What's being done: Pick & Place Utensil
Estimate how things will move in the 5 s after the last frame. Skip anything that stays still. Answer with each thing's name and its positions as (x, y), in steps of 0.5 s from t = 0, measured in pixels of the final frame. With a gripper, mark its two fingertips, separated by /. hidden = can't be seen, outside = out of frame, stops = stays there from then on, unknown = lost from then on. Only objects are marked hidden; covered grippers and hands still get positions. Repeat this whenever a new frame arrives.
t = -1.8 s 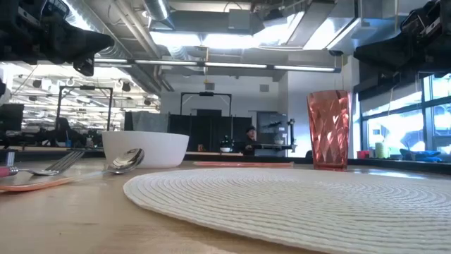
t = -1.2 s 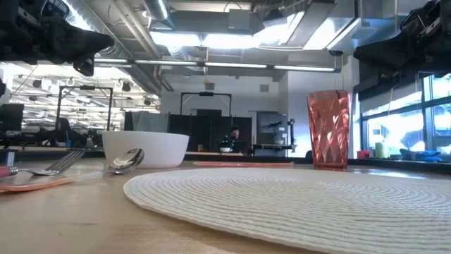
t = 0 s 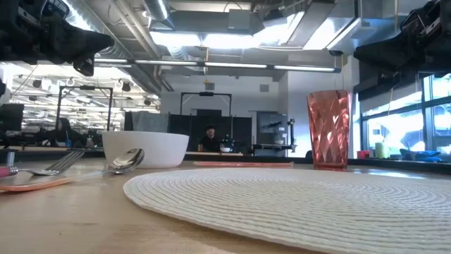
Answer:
white bowl: (145, 150) (145, 150) (145, 150) (145, 150) (145, 150) (145, 150) (145, 150) (145, 150) (145, 150) (163, 133) (203, 104)
robot's left gripper: (112, 40)/(111, 40) (112, 40)/(111, 40) (112, 40)/(111, 40) (112, 24)/(112, 24) (127, 35)/(127, 35) (161, 72)/(161, 72) (171, 111)/(178, 106) (169, 136)/(181, 133) (168, 148)/(177, 148) (172, 144)/(173, 144) (222, 82)/(222, 82)

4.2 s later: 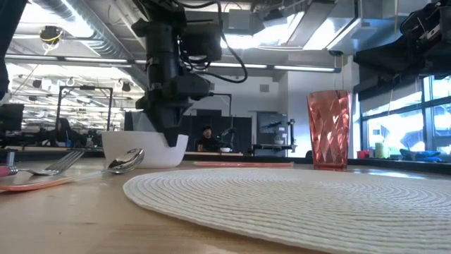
white bowl: (145, 150) (175, 122) (231, 102) (286, 121) (307, 137) (315, 149) (319, 153) stops
robot's left gripper: (171, 148)/(174, 148) (185, 121)/(185, 121) (253, 83)/(253, 82) (325, 104)/(325, 104) (343, 119)/(344, 119) (354, 125)/(366, 117) outside (199, 1)/(199, 1) (153, 21)/(153, 21) (129, 25)/(129, 25) (127, 34)/(127, 34)

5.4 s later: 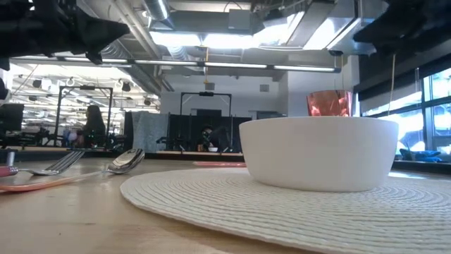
pink faceted cup: (329, 130) (329, 130) (329, 130) (329, 130) (328, 130) (338, 111) (357, 89) (371, 103) (373, 112) (375, 115) (377, 117)
robot's left gripper: (129, 28)/(128, 28) (130, 32)/(130, 32) (130, 34)/(130, 34) (131, 38)/(131, 38) (131, 41)/(131, 40) stops
robot's right gripper: (353, 43)/(353, 43) (351, 39)/(344, 42) (341, 63)/(332, 67) (337, 85)/(330, 89) (335, 100)/(330, 101) (335, 82)/(335, 82) (367, 55)/(366, 56) (382, 57)/(381, 57) (381, 67)/(380, 68) (383, 73)/(379, 75) (384, 50)/(369, 60)

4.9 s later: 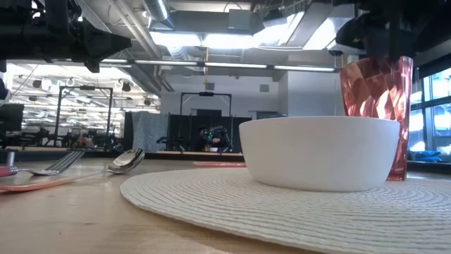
pink straw: (243, 164) (243, 164) (243, 164) (243, 164) (243, 164) (243, 164) (243, 165) (245, 165) (261, 108) (278, 51) (295, 24)
robot's left gripper: (132, 42)/(132, 42) (132, 42)/(132, 42) (132, 44)/(132, 44) (142, 70)/(142, 70) (197, 119)/(198, 118) (224, 148)/(233, 146) (215, 169)/(222, 170) (214, 175)/(214, 175) (212, 117)/(212, 117) (225, 40)/(225, 40) (254, 4)/(254, 4)
robot's right gripper: (387, 57)/(372, 66) outside outside (387, 7)/(387, 8) (382, 11)/(382, 11) (381, 15)/(380, 15) (380, 19)/(379, 20) (381, 19)/(378, 21) (381, 17)/(379, 19) (367, 30)/(365, 32) (358, 49)/(357, 50)

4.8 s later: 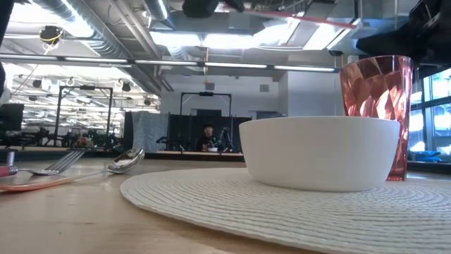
pink straw: (288, 16) (307, 36) (327, 55) (345, 78) (354, 95) stops
spoon with orange handle: (76, 175) (76, 175) (76, 175) (76, 175) (76, 175) (76, 175) (76, 175) (76, 175) (76, 175) (83, 173) (99, 168)
robot's left gripper: (243, 10)/(243, 10) (273, 16)/(273, 17) (295, 30)/(294, 30) (305, 26)/(300, 32) outside (197, 9)/(197, 9) (151, 82)/(151, 82) (122, 126)/(122, 126) (109, 156)/(120, 150) (97, 191)/(113, 189) (111, 190)/(112, 190)
robot's right gripper: (360, 44)/(359, 46) (358, 49)/(357, 50) (357, 51)/(357, 52) stops

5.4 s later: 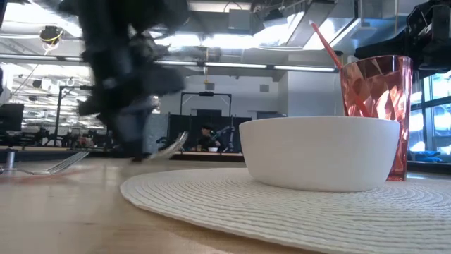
spoon with orange handle: (113, 164) (201, 78) (283, 58) (301, 88) (299, 105) (300, 111) (303, 127) (307, 140) stops
robot's left gripper: (141, 164)/(141, 164) (227, 65)/(227, 65) (288, 60)/(288, 60) (296, 94)/(296, 94) (295, 106)/(295, 106) (295, 106)/(294, 108) (294, 89)/(288, 94) (202, 8)/(202, 8) (159, 62)/(159, 62) (159, 37)/(159, 37) (130, 61)/(130, 61)

